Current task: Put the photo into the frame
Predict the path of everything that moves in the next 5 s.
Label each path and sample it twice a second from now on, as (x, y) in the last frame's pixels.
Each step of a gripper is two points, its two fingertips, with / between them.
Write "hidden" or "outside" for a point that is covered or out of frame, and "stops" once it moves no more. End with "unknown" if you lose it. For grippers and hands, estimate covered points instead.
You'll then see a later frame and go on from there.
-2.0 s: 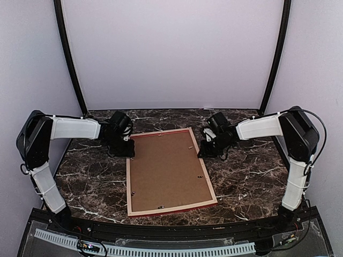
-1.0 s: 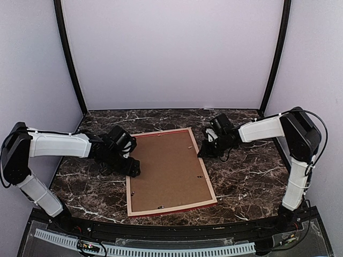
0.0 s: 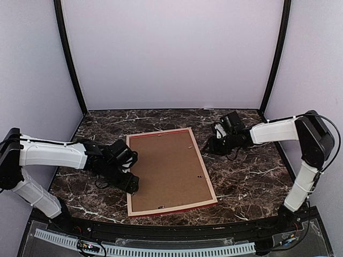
robot's left gripper: (121, 182)/(137, 189) (119, 178)/(136, 185) (123, 181)/(140, 190) (129, 189)/(143, 197) (132, 190)/(141, 195) (132, 191)/(139, 194) (131, 186)/(144, 192) (126, 172)/(139, 175) (131, 169)/(136, 169) (133, 164)/(137, 164) (132, 163)/(136, 164)
robot's right gripper: (203, 151)/(209, 152) (198, 160)/(203, 160) (202, 158)/(205, 158) (203, 158)/(206, 158) (203, 158)/(206, 158) (203, 158)/(206, 158) (203, 158)/(206, 158) (203, 158)/(206, 158) (203, 160)/(206, 160) (198, 163)/(210, 164) (196, 173)/(209, 173)

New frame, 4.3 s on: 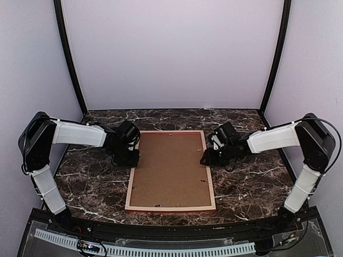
robot's right gripper: (201, 163)/(209, 163) (197, 172)/(209, 172) (196, 177)/(208, 176) (199, 183)/(212, 181) (200, 185)/(212, 181) (199, 187)/(211, 182) (199, 190)/(211, 184) (202, 190)/(211, 186) (203, 188)/(210, 185) (206, 182)/(212, 180) (206, 178)/(215, 174)

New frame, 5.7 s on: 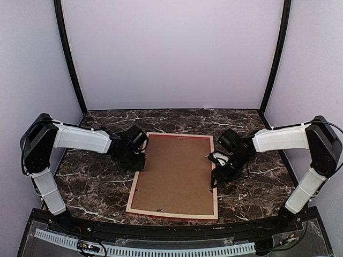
robot's right gripper: (212, 187)/(223, 183) (211, 190)/(220, 186) (211, 190)/(220, 186) (210, 190)/(218, 186) (206, 190)/(217, 186) (205, 190)/(217, 186) (209, 192)/(220, 188) (210, 192)/(221, 188) (209, 191)/(219, 186) (206, 187)/(217, 184) (209, 185)/(217, 183)

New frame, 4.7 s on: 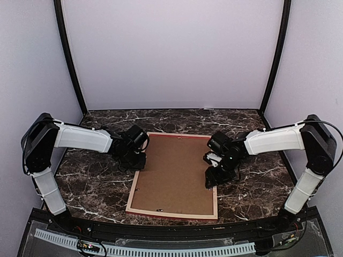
robot's right gripper: (207, 186)/(217, 183) (210, 185)/(217, 183) (212, 184)/(217, 184) (212, 178)/(216, 177) (206, 163)/(215, 162) (204, 154)/(213, 154) (204, 151)/(213, 151) (204, 149)/(211, 149) (207, 148)/(212, 148) stops

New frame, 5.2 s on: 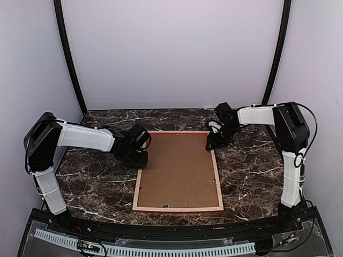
robot's right gripper: (207, 149)/(213, 148) (208, 149)/(216, 148) (213, 151)/(224, 150) (215, 156)/(225, 156) (214, 155)/(221, 155) (206, 148)/(211, 148) (202, 146)/(210, 146) (206, 151)/(215, 150) (206, 151)/(215, 149) (206, 149)/(212, 148) (207, 148)/(211, 147)

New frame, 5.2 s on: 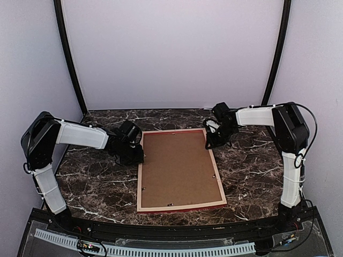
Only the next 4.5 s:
wooden picture frame: (178, 167) (178, 167) (178, 167) (181, 168) (182, 169) (180, 169) (179, 170) (180, 168) (182, 166) (187, 170)
robot's left gripper: (140, 163)/(143, 162) (140, 163)/(143, 162) (140, 163)/(143, 162) (135, 165)/(145, 162) (130, 137)/(149, 135) (130, 142)/(147, 145) (138, 143)/(145, 145) (135, 147)/(139, 148) (131, 165)/(134, 164) (129, 180)/(140, 180)
robot's right gripper: (207, 148)/(210, 147) (202, 147)/(210, 146) (207, 155)/(218, 154) (212, 158)/(215, 157) (209, 150)/(211, 149) (199, 148)/(202, 146) (199, 149)/(204, 145) (212, 140)/(223, 138) (221, 157)/(235, 157) (227, 157)/(234, 157)

